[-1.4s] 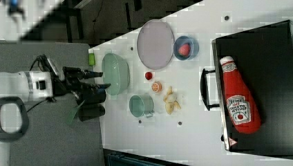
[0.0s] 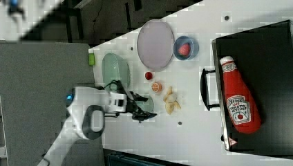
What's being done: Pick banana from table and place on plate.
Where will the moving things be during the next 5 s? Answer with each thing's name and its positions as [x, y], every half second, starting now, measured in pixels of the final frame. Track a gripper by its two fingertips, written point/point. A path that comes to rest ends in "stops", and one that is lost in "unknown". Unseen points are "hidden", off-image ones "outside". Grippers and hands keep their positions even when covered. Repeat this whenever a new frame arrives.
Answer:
peeled toy banana: [171, 100] [171, 100] [169, 99] [166, 98] [152, 97] [135, 96] [119, 95] [119, 73] [129, 58] [141, 50] [149, 46]
black robot gripper: [148, 99]/[157, 115] [155, 91]/[165, 105] [157, 94]/[168, 105] [160, 96]/[171, 105] [147, 96]/[157, 104] [131, 96]/[140, 102] [114, 95]/[123, 100] [115, 71]/[124, 77] [124, 57]/[133, 63] [137, 49]/[146, 55] [139, 44]/[148, 52]

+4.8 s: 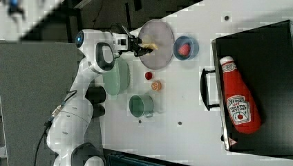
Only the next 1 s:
peeled toy banana: [149, 44] [150, 48] [151, 52]
black robot gripper: [144, 44]/[153, 50] [132, 45]/[141, 55] [119, 46]/[128, 59]

